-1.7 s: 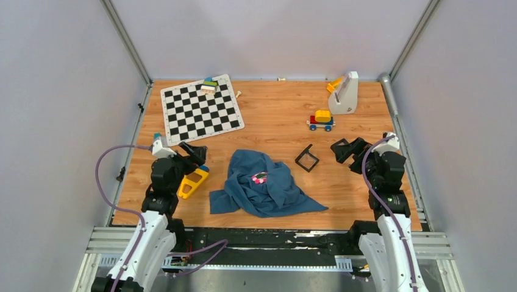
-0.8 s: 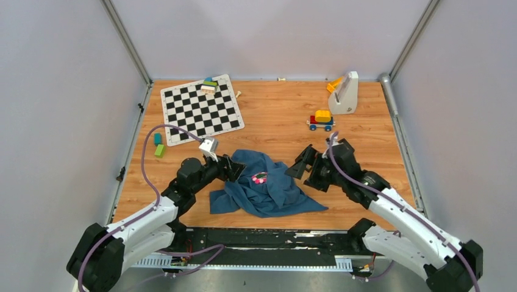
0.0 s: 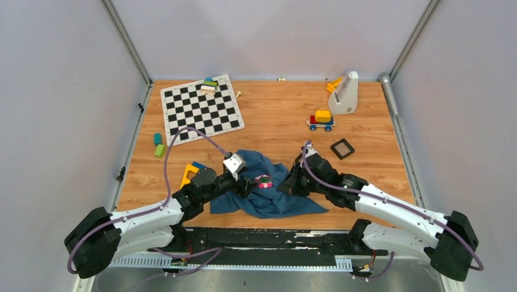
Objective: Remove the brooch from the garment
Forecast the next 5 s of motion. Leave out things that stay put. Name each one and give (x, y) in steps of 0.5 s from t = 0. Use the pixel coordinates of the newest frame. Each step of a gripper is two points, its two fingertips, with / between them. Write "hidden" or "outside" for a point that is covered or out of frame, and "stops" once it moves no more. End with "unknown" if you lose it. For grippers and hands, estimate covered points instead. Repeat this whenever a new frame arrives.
pink flower brooch: (263, 181) (265, 183) (267, 186) (270, 192) (271, 195) (274, 195) (271, 195) (270, 196) (269, 196) (267, 191) (264, 188)
robot's left gripper: (249, 168)/(260, 180) (249, 164)/(260, 180) (249, 178)/(258, 179) (259, 190)/(267, 187) (264, 187)/(273, 184) (271, 196)/(272, 196) (269, 178)/(269, 178) (262, 185)/(263, 184) (257, 204)/(264, 202) (258, 199)/(264, 194) (261, 189)/(264, 186)
robot's right gripper: (278, 189)/(279, 189) (277, 188)/(278, 188) (279, 192)/(280, 192) (286, 207)/(286, 207) (286, 206)/(287, 206) (287, 207)/(287, 207) (284, 202)/(291, 201) (282, 190)/(297, 188) (279, 204)/(286, 204) (277, 200)/(278, 200) (274, 196)/(274, 196)

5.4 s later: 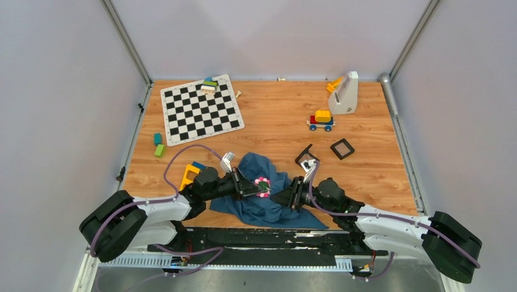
pink flower brooch: (262, 187) (272, 176) (271, 176) (273, 185) (274, 185) stops
robot's left gripper: (263, 188)/(263, 188) (271, 180)/(271, 180) (269, 180)/(269, 180) (270, 188)/(270, 188) (273, 188)/(273, 188) (273, 189)/(273, 189) stops
robot's right gripper: (270, 197)/(273, 196) (282, 179)/(292, 174) (283, 180)/(290, 172) (281, 185)/(283, 178) (279, 189)/(280, 182) (277, 191)/(278, 187) (277, 190)/(277, 188) (275, 191)/(276, 189) (274, 193)/(275, 191) (277, 193)/(278, 187) (279, 191)/(280, 185)

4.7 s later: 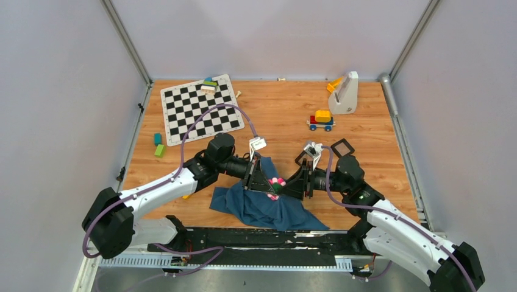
pink flower brooch: (276, 188) (276, 188) (275, 188) (279, 175) (279, 153) (276, 142) (276, 155) (279, 165) (280, 169) (280, 170) (279, 176)
blue garment: (266, 203) (266, 203) (266, 203) (267, 200) (270, 194) (270, 192) (268, 195) stops
robot's left gripper: (274, 191)/(274, 191) (274, 192)/(274, 192) (273, 192)/(273, 192) (273, 182)/(275, 188) (273, 172)/(277, 182) (270, 158)/(270, 159) (266, 176)/(266, 176) (264, 176)/(272, 187) (270, 174)/(277, 184) (274, 174)/(275, 176) (272, 175)/(275, 179)
robot's right gripper: (277, 191)/(278, 187) (280, 190)/(281, 185) (277, 190)/(278, 189) (282, 177)/(282, 177) (284, 161)/(284, 161) (278, 133)/(279, 133) (279, 162)/(279, 161) (283, 168)/(283, 168) (283, 172)/(283, 172) (282, 174)/(283, 174) (281, 179)/(281, 178)

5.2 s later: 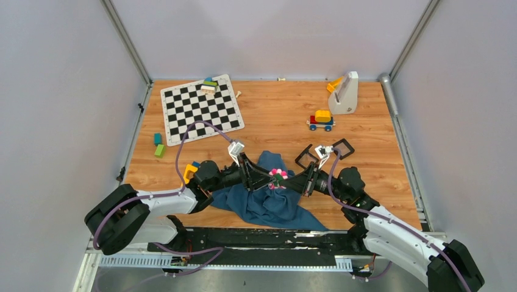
pink flower brooch: (278, 179) (278, 180) (279, 181) (279, 183) (278, 184) (278, 184) (276, 172) (280, 143) (269, 148) (263, 162) (263, 163)
robot's left gripper: (273, 173)/(276, 178) (276, 175)/(277, 180) (277, 178)/(277, 178) (278, 180)/(278, 180) (277, 180)/(277, 180) (276, 180)/(276, 180) (271, 169)/(274, 177) (257, 166)/(264, 177) (252, 163)/(262, 174) (256, 163)/(261, 172) (262, 168)/(263, 169)
robot's right gripper: (280, 182)/(281, 182) (281, 182)/(281, 182) (280, 184)/(281, 183) (279, 186)/(280, 186) (277, 185)/(278, 185) (278, 185)/(279, 184) (276, 175)/(277, 175) (281, 146)/(282, 145) (270, 148)/(271, 147) (265, 164)/(265, 163) (264, 165)/(264, 165)

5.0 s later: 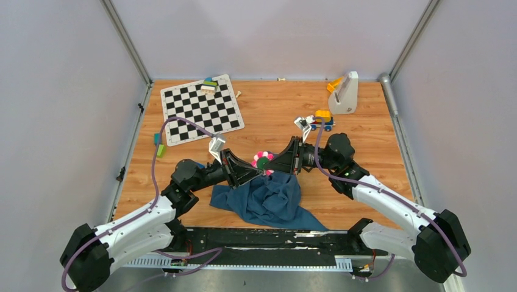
robot's right gripper: (264, 165)/(264, 164) (268, 171)/(270, 166) (268, 174)/(273, 170) (266, 177)/(270, 172) (267, 176)/(271, 170) (265, 172)/(268, 167) (266, 175)/(270, 167) (278, 173)/(282, 166) (271, 174)/(273, 173) (269, 170)/(270, 170) (268, 170)/(269, 170)

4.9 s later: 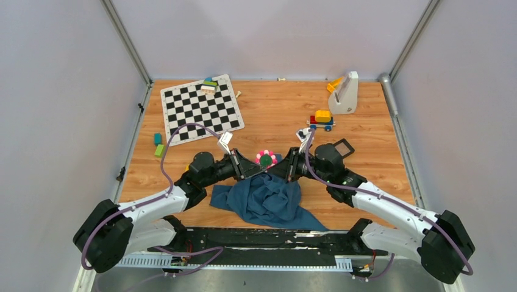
robot's right gripper: (268, 170)/(269, 169) (268, 168)/(269, 168) (267, 167)/(270, 166) (273, 165)/(281, 161) (281, 171)/(288, 169) (276, 171)/(280, 169) stops

